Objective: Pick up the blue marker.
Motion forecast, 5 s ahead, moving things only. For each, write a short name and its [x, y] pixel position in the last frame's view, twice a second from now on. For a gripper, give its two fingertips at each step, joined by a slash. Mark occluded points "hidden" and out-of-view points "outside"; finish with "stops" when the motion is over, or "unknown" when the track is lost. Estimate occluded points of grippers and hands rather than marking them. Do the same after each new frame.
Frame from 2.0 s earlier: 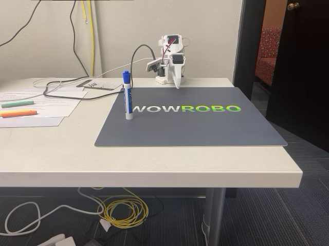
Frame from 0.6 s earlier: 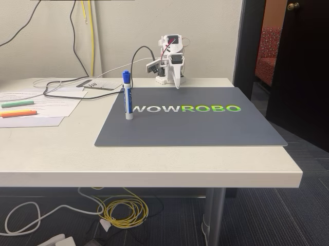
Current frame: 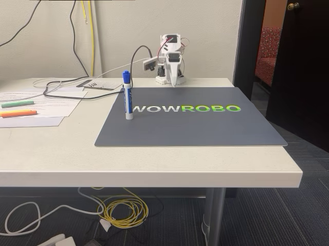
gripper: [174, 86]/[175, 86] [163, 66]/[163, 66] [153, 57]/[153, 57] [135, 72]/[136, 72] [130, 95]/[134, 94] [128, 95]/[140, 94] [127, 98]/[139, 96] [121, 96]/[135, 95] [114, 91]/[127, 91] [112, 94]/[125, 94] [114, 97]/[120, 97]

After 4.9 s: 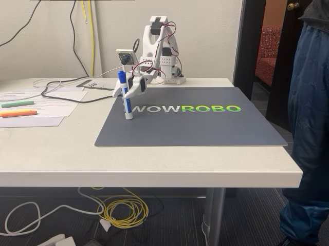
blue marker: [125, 95] [122, 95] [124, 94] [128, 93] [133, 92] [132, 97] [129, 105] [125, 114] [123, 120] [122, 123] [122, 123]
gripper: [114, 97]/[121, 97] [114, 97]/[117, 97] [115, 98]/[118, 98] [121, 90]/[125, 89] [123, 89]/[123, 89] [123, 98]/[129, 98] [123, 102]/[132, 101] [122, 108]/[129, 107] [122, 106]/[124, 105] [123, 111]/[137, 111] [119, 114]/[136, 115]

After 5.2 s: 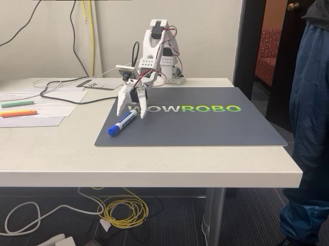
blue marker: [122, 123] [122, 123] [122, 123] [121, 123] [121, 123] [120, 122] [119, 122] [121, 117] [129, 98] [138, 81] [146, 66]
gripper: [118, 115]/[134, 116] [115, 120]/[132, 122] [115, 120]/[131, 123] [116, 121]/[130, 124] [117, 122]/[125, 123] [117, 121]/[122, 122] [117, 121]/[121, 122] [120, 121]/[124, 121] [129, 100]/[133, 99] [142, 61]/[145, 59] [152, 58]/[153, 55]

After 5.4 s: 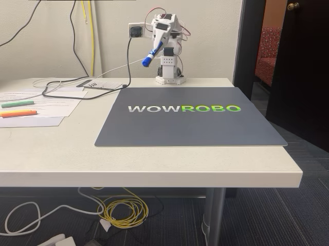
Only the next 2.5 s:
blue marker: [153, 53] [155, 54] [162, 64] [169, 57] [170, 46] [170, 45]
gripper: [155, 55]/[155, 52] [157, 56]/[156, 53] [164, 65]/[164, 62] [170, 60]/[170, 56] [171, 48]/[171, 44] [172, 47]/[172, 43]

